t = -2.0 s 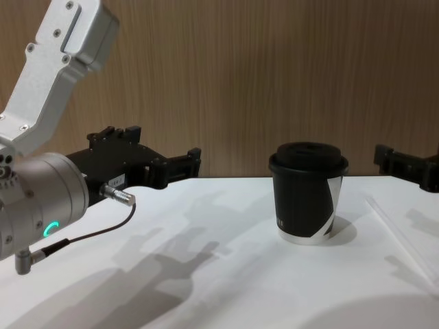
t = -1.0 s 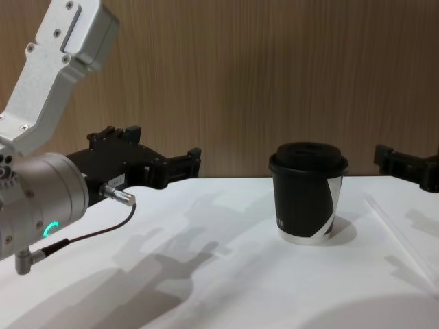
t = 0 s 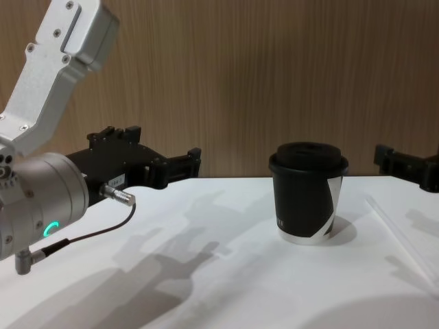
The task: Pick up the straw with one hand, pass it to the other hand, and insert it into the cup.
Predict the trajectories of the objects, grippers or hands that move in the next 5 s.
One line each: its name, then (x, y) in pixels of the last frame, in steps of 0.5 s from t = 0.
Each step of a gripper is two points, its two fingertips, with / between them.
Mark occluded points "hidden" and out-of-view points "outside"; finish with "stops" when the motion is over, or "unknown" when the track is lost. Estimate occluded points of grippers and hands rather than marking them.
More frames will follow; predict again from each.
right gripper: (380, 154)/(438, 145) (380, 154)/(438, 145) (380, 157)/(438, 148) (379, 178)/(438, 167) (379, 197)/(438, 186) (383, 215)/(438, 204) (387, 233)/(438, 221) (388, 243)/(438, 231) (388, 248)/(438, 235) (388, 253)/(438, 240) (390, 254)/(437, 243)

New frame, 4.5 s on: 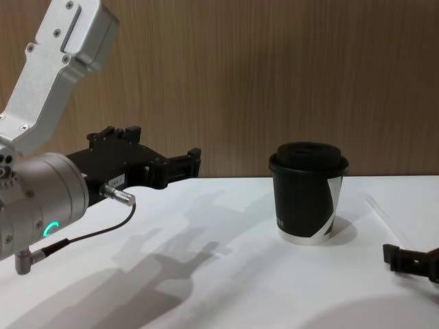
white straw: (403, 242) (403, 242) (403, 242) (397, 237) (393, 230) (395, 215) (393, 186) (386, 138) (376, 95) (360, 71) (347, 59)
right gripper: (388, 253)/(438, 240) (390, 254)/(437, 243) (392, 256)/(434, 246) (405, 254)/(428, 249) (416, 250)/(424, 248) (420, 234)/(428, 232) (423, 207)/(430, 205) (424, 162)/(431, 160) (422, 123)/(430, 119) (409, 102)/(416, 98) (398, 90)/(405, 86)

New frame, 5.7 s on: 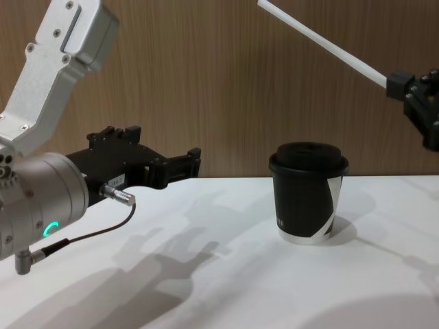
left gripper: (195, 155)/(134, 132) (195, 155)/(134, 132) (204, 146)/(144, 127) (225, 118)/(171, 110) (249, 85)/(203, 91) (267, 66)/(220, 83) (281, 54)/(229, 80) (292, 33)/(244, 70) (308, 22)/(260, 63) (325, 11)/(277, 55) (335, 7)/(289, 55)

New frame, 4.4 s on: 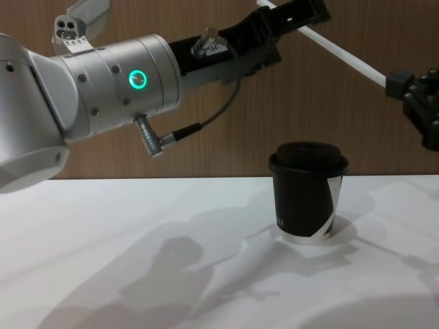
white straw: (340, 53) (340, 53) (340, 53) (340, 53) (340, 53) (340, 52) (340, 53) (340, 65) (340, 65) (324, 66) (311, 50)
left gripper: (323, 12)/(274, 56) (333, 8)/(287, 55) (341, 5)/(298, 54) (343, 8)/(305, 50) (341, 13)/(313, 45) (329, 26)/(322, 32) (327, 29)/(323, 32) (326, 29)/(322, 32) (326, 29)/(322, 32) (313, 29)/(311, 32) (302, 8)/(299, 10)
right gripper: (391, 86)/(399, 81) (391, 86)/(399, 81) (391, 86)/(399, 81) (391, 86)/(399, 81) (391, 86)/(399, 81) (391, 86)/(399, 81) (391, 86)/(399, 81) (379, 92)/(399, 73) (365, 101)/(409, 63) (361, 108)/(415, 59) (361, 108)/(415, 59)

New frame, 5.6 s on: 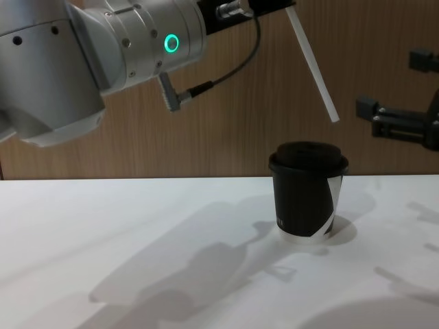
white straw: (303, 40) (301, 43) (301, 51) (302, 59) (303, 64) (304, 70) (305, 75) (307, 78) (317, 111) (322, 133) (322, 133)
left gripper: (292, 0)/(289, 0) (296, 1)/(293, 2) (303, 5)/(298, 6) (306, 11)/(301, 12) (308, 18)/(303, 18) (311, 25)/(305, 24) (313, 32)/(307, 31) (317, 38)/(308, 37) (329, 40)/(303, 37) (342, 43)/(293, 37) (333, 52)/(275, 45)
right gripper: (361, 108)/(415, 59) (361, 108)/(415, 59) (361, 108)/(415, 59) (361, 108)/(415, 59) (361, 108)/(415, 59) (361, 108)/(415, 59) (361, 108)/(415, 59) (361, 108)/(415, 59) (361, 108)/(415, 59) (361, 106)/(415, 57) (360, 64)/(418, 23)

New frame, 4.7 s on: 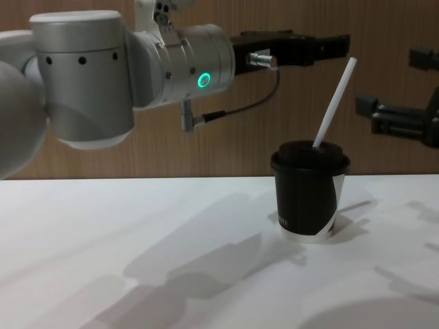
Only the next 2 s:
left gripper: (346, 44)/(288, 38) (324, 57)/(265, 50) (318, 64)/(260, 56) (321, 59)/(262, 52) (323, 56)/(263, 49)
right gripper: (361, 105)/(415, 56) (359, 36)/(420, 1) (345, 0)/(406, 0) outside outside

